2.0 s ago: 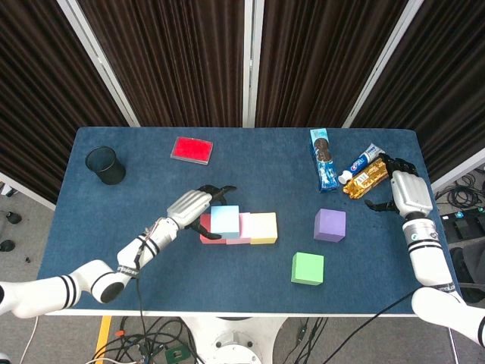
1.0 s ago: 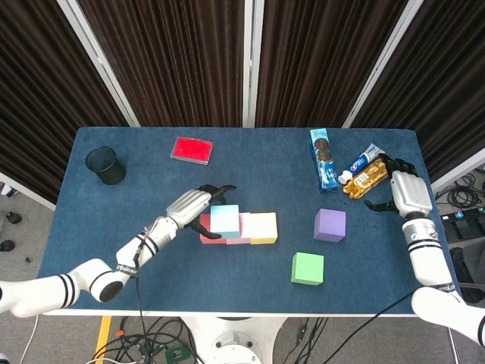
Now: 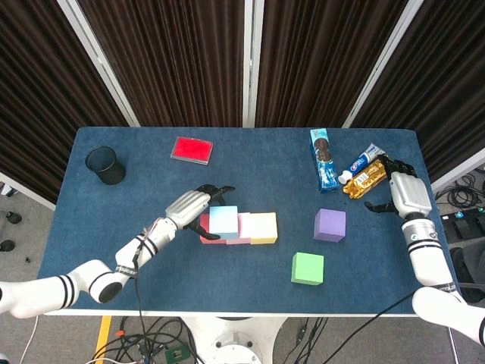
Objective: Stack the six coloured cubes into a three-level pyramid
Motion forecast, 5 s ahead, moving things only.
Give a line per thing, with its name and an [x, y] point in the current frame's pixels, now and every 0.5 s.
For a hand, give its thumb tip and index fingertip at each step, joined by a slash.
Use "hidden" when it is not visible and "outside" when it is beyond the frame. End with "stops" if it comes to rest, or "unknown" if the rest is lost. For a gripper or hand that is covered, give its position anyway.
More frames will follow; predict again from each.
purple cube: [330, 225] [330, 225] [330, 225] [330, 225] [330, 225] [317, 221] [284, 214] [252, 217] stops
left robot hand: [220, 237]/[235, 188] [219, 235]/[233, 188] [218, 237]/[234, 189] [190, 227]/[199, 176] [136, 211]/[130, 159] [109, 215]/[93, 163] [96, 221]/[77, 170] [94, 237]/[80, 186] [97, 245]/[89, 192] [99, 246]/[92, 194] [99, 247]/[91, 195]
right robot hand: [365, 202]/[378, 155] [365, 202]/[378, 157] [364, 208]/[375, 161] [357, 223]/[361, 175] [343, 235]/[341, 188] [322, 232]/[316, 186] [291, 225]/[275, 177] [258, 227]/[236, 180] [256, 231]/[234, 184] stops

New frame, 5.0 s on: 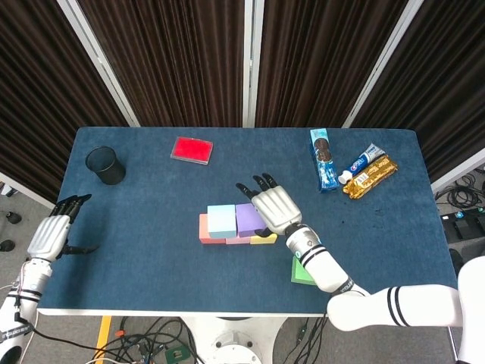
right robot hand: [255, 231]/[236, 184] [256, 231]/[240, 184] [254, 232]/[239, 184] [253, 232]/[239, 184] [254, 232]/[239, 184] [253, 233]/[238, 185] [252, 235]/[234, 186] [233, 237]/[214, 187] [226, 236]/[208, 186] [224, 233]/[207, 183] [222, 231]/[203, 183]

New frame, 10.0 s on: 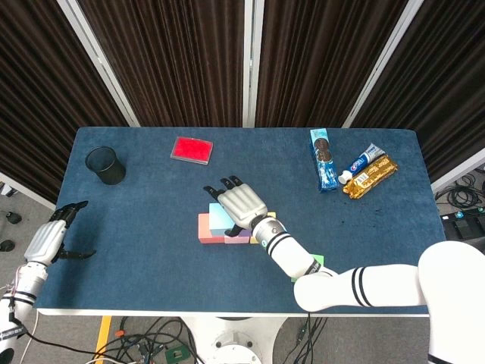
left robot hand: [95, 250]/[87, 201] [96, 250]/[88, 202] [97, 251]/[89, 202] [96, 250]/[88, 202] [96, 250]/[88, 202] [96, 250]/[88, 202] [96, 250]/[89, 201] [99, 247]/[90, 196] [109, 236]/[98, 186] [129, 223]/[108, 180] [137, 219]/[111, 179]
right robot hand: [225, 232]/[203, 187] [224, 229]/[204, 185] [223, 231]/[202, 187] [223, 231]/[202, 187] [223, 231]/[202, 187] [224, 232]/[202, 188] [226, 233]/[204, 188] [238, 227]/[219, 177] [279, 217]/[269, 166] [274, 221]/[267, 173] [269, 223]/[263, 177]

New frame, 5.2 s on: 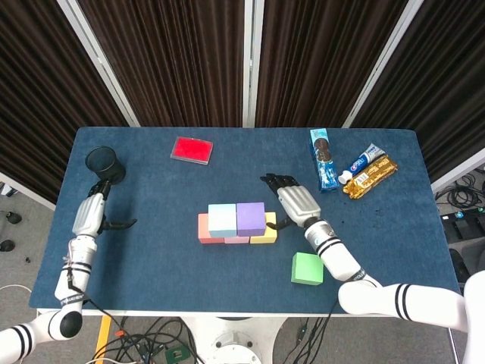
green cube: [308, 268] [308, 268] [308, 268] [308, 268] [308, 268] [308, 268] [308, 268] [308, 261] [291, 235] [257, 209] [242, 206]
left robot hand: [136, 220]/[110, 180] [126, 217]/[105, 180] [127, 217]/[105, 180] [109, 226]/[92, 182] [98, 233]/[84, 185] [101, 235]/[88, 186] [101, 236]/[87, 189] [100, 236]/[86, 189] [99, 235]/[85, 187] [100, 239]/[90, 189] [101, 244]/[94, 193]
right robot hand: [267, 224]/[261, 177] [265, 225]/[257, 180] [265, 225]/[258, 180] [304, 239]/[295, 190] [333, 259]/[321, 206] [324, 282]/[308, 229] [314, 288]/[301, 239] [311, 276]/[300, 229] [295, 250]/[281, 199] [261, 222]/[240, 172] [246, 217]/[222, 170]

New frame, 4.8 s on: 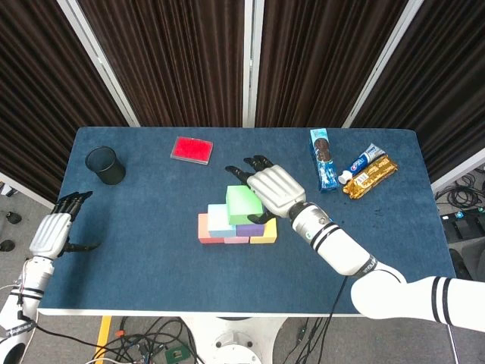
green cube: [244, 205] [239, 207] [237, 206] [233, 209] stops
left robot hand: [100, 243]/[92, 192] [102, 245]/[95, 195] [103, 246]/[97, 197] stops
right robot hand: [248, 217]/[226, 168] [244, 217]/[217, 171] [240, 218]/[216, 171] [236, 220]/[212, 175] [235, 220]/[212, 176] [234, 221]/[211, 177] [233, 221]/[212, 176] stops

